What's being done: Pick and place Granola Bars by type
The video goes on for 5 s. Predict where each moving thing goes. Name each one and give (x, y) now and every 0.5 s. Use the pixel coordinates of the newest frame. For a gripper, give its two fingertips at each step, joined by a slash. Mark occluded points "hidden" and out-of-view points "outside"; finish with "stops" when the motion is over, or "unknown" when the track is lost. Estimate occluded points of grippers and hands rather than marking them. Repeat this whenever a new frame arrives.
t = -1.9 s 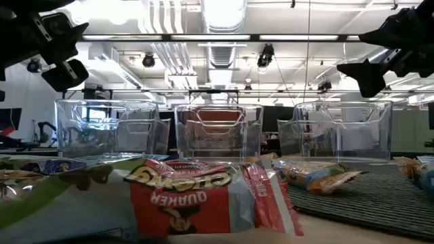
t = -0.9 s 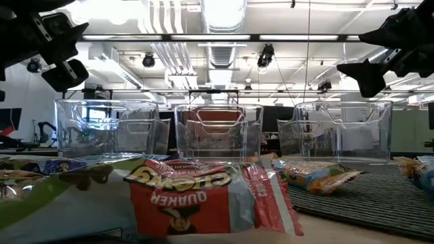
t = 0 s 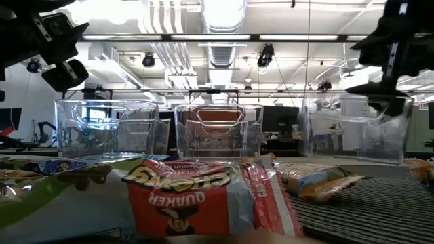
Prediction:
red Chewy granola bar: hidden hidden hidden hidden hidden hidden hidden (354, 76) (350, 123) (348, 155) (348, 155)
robot's right gripper: (349, 53)/(345, 91) (352, 74)/(366, 89) outside outside outside outside outside (342, 43)/(348, 50) (326, 66)/(346, 79) outside outside

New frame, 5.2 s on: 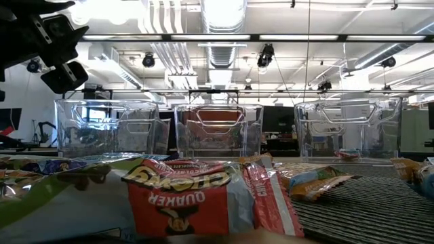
red Chewy granola bar: hidden hidden hidden (398, 73) (329, 90) (317, 153) stops
orange Chewy granola bar: (296, 179) (301, 179) (306, 178) stops
orange Chewy granola bar: (422, 178) (419, 179) (416, 180) (413, 180) stops
robot's right gripper: outside outside outside (389, 47)/(394, 50) (328, 74)/(344, 81) (307, 34)/(323, 61) outside outside outside outside outside

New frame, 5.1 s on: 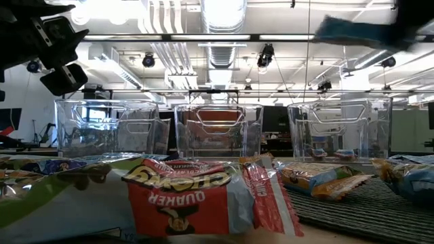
red Chewy granola bar: (370, 34) (321, 143) (335, 152) stops
red Chewy granola bar: hidden hidden hidden hidden hidden hidden hidden hidden (230, 142) (256, 42) (321, 85)
orange Chewy granola bar: (306, 178) (306, 178) (306, 178) (306, 178) (306, 178) (306, 178) (306, 178) (301, 178) (294, 177) stops
robot's right gripper: (383, 47)/(385, 50) (334, 82)/(347, 88) (305, 47)/(314, 65) (327, 80)/(323, 95) (221, 99)/(228, 114) (177, 148)/(202, 155) (169, 178)/(214, 177) (186, 193)/(220, 186) (176, 154)/(191, 155) (262, 46)/(270, 47) (314, 89)/(323, 90)

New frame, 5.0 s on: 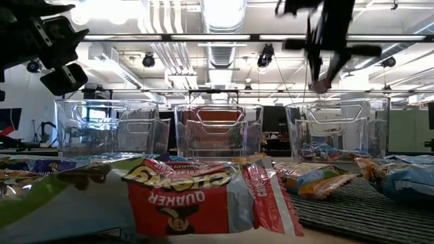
red Chewy granola bar: (321, 85) (319, 126) (319, 148) (319, 148) (319, 148) (319, 148) (319, 148) (318, 149) stops
red Chewy granola bar: (141, 200) (141, 200) (141, 200) (141, 200) (140, 189) (190, 91) (272, 31) (335, 101) (332, 153) stops
robot's left gripper: (82, 33)/(71, 13) (82, 33)/(71, 14) (82, 33)/(71, 14) (82, 33)/(71, 13) (82, 33)/(71, 13) (82, 33)/(71, 13) (82, 34)/(71, 14) (85, 44)/(75, 25) (85, 46)/(75, 26) (102, 49)/(96, 32) (109, 32)/(104, 17)
robot's right gripper: (314, 89)/(323, 90) (286, 73)/(304, 84) (281, 51)/(282, 79) (109, 104)/(149, 133) outside/(158, 207) (155, 107)/(162, 108) (274, 16)/(281, 19) (317, 97)/(329, 101) (282, 65)/(293, 78) (256, 55)/(274, 75) (252, 57)/(269, 75)

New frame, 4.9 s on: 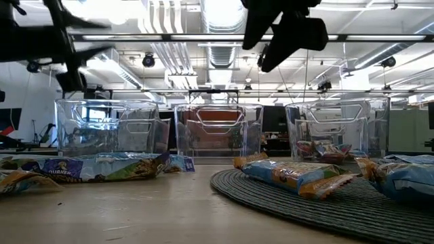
orange Chewy granola bar: (17, 166) (17, 166) (17, 166) (17, 166) (17, 166) (19, 165) (32, 131) (73, 80) (116, 108) (114, 153) (114, 153)
robot's left gripper: (112, 43)/(108, 28) (110, 11)/outside (122, 54)/(122, 44) (72, 93)/(64, 86) (62, 125)/(52, 122) (50, 160)/(39, 160) (36, 162)/(31, 161) (113, 54)/(116, 52) (139, 97)/(145, 92) (122, 53)/(124, 41) (37, 92)/outside
robot's right gripper: (246, 51)/(263, 71) (269, 78)/(278, 87) (269, 93)/(271, 96) (280, 107)/(279, 107) (283, 112)/(282, 111) (271, 85)/(273, 85) (274, 62)/(279, 64) (273, 62)/(279, 64) (274, 64)/(282, 67) (282, 73)/(288, 74) (290, 85)/(295, 84)

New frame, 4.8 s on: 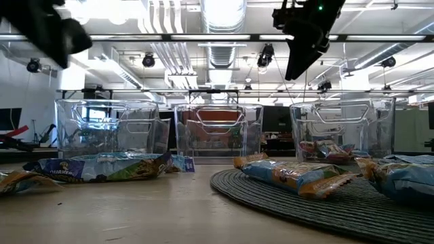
clear plastic bin: (343, 131) (343, 131) (343, 131) (343, 131) (343, 131) (343, 131) (349, 131) (359, 131) (359, 131) (359, 131) (364, 131)
red Chewy granola bar: (347, 155) (347, 155) (347, 155) (347, 155) (347, 155) (347, 155) (353, 155) (363, 157) (363, 157) (363, 157) (368, 157)
red Chewy granola bar: (316, 153) (316, 153) (316, 153) (316, 153) (316, 153) (316, 153) (321, 154) (328, 155) (328, 155) (328, 155) (333, 155)
red Chewy granola bar: (340, 153) (340, 153) (340, 153) (340, 153) (340, 153) (340, 153) (346, 154) (355, 155) (355, 155) (355, 155) (360, 155)
red Chewy granola bar: (318, 149) (318, 149) (318, 149) (318, 149) (318, 149) (318, 149) (323, 149) (330, 150) (330, 150) (330, 150) (335, 150)
red Chewy granola bar: (335, 153) (335, 153) (335, 153) (335, 153) (335, 153) (335, 153) (341, 154) (350, 155) (350, 155) (350, 155) (355, 155)
orange Chewy granola bar: (17, 182) (17, 182) (53, 142) (89, 103) (114, 106) (118, 148) stops
orange Chewy granola bar: (294, 177) (294, 177) (294, 177) (294, 177) (294, 177) (294, 177) (296, 177) (299, 178) (299, 178) (303, 177) (314, 172)
robot's left gripper: (64, 56)/(43, 38) outside outside (83, 31)/(83, 27) (144, 85)/(148, 79) (120, 36)/(114, 21) (146, 94)/(135, 87) (228, 81)/(213, 86) (303, 88)/(279, 98) (309, 110)/(284, 125) (309, 133)/(288, 147)
robot's right gripper: (286, 80)/(291, 79) (293, 89)/(297, 87) (294, 90)/(298, 89) (294, 90)/(298, 89) (293, 90)/(298, 88) (299, 95)/(304, 92) (322, 104)/(320, 106) (324, 71)/(319, 69) (346, 46)/(342, 48) (351, 58)/(345, 57) (352, 64)/(347, 63)

